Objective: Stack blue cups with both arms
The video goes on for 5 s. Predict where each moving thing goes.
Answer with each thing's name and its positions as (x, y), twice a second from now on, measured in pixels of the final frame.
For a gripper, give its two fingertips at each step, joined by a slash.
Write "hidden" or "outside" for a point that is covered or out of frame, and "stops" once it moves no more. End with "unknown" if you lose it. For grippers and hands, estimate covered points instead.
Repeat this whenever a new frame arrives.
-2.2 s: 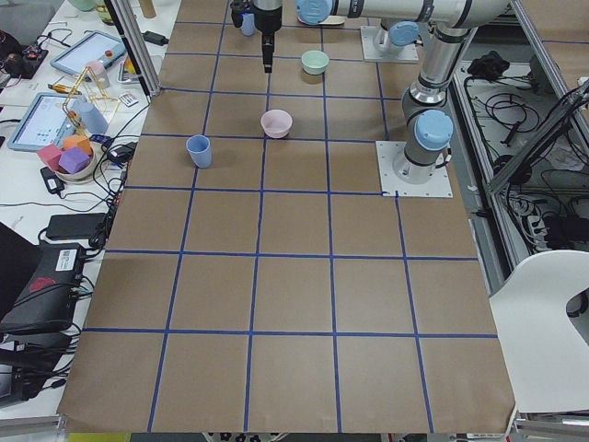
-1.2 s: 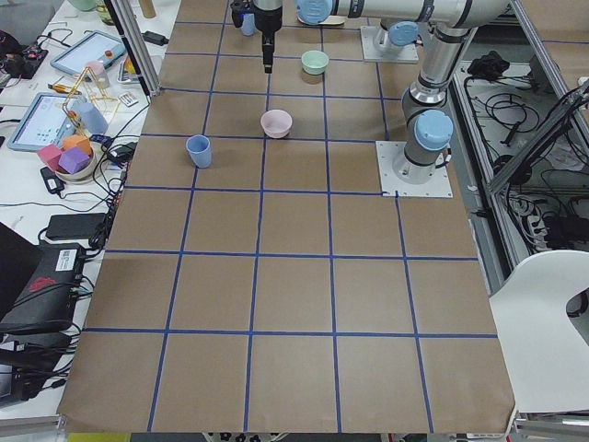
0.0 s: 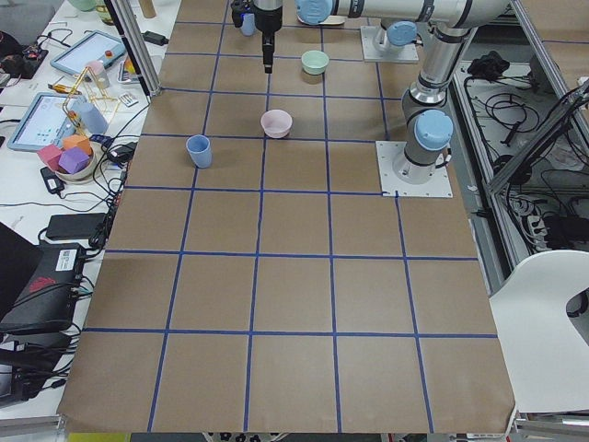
blue cup: (199, 151) (199, 151) (199, 151) (199, 151) (199, 151) (199, 151) (199, 151) (209, 127) (226, 88) (238, 83) (249, 79)
right gripper: (268, 73)/(268, 69) (268, 73)/(268, 69) (257, 81)/(256, 77) (225, 104)/(222, 99) (192, 126)/(187, 121) (192, 138)/(187, 132) (198, 148)/(193, 142) (210, 124)/(206, 119) (226, 81)/(223, 77) (238, 76)/(235, 73) (248, 73)/(246, 70)

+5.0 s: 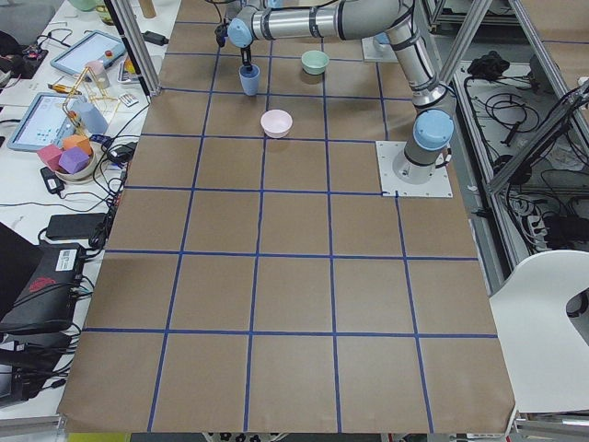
blue cup: hidden hidden hidden (252, 7) (250, 23) (247, 40) (245, 56) (247, 62) (248, 69) stops
right gripper: (248, 73)/(246, 70) (247, 76)/(243, 72) (263, 59)/(260, 55) (281, 40)/(279, 37) (273, 53)/(272, 49) (266, 64)/(266, 60) (268, 66)/(268, 63) stops
left gripper: outside outside outside outside outside (248, 31)/(244, 29) (246, 47)/(242, 44) (248, 50)/(242, 46) (250, 52)/(243, 47) outside outside

